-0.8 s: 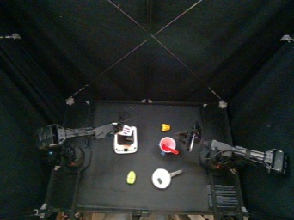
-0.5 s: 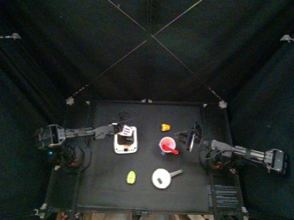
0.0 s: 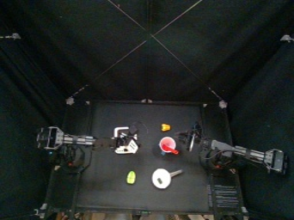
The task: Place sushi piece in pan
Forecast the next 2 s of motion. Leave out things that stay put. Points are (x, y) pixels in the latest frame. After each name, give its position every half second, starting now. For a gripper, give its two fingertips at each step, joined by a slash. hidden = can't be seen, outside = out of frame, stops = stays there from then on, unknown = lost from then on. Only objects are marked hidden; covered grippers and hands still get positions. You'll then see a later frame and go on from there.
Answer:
dark sushi piece: (136, 146) (150, 169) (156, 180) stops
left gripper: (137, 148)/(138, 143) (150, 172)/(153, 167) (156, 182)/(158, 177) (157, 182)/(159, 177) (157, 183)/(160, 175)

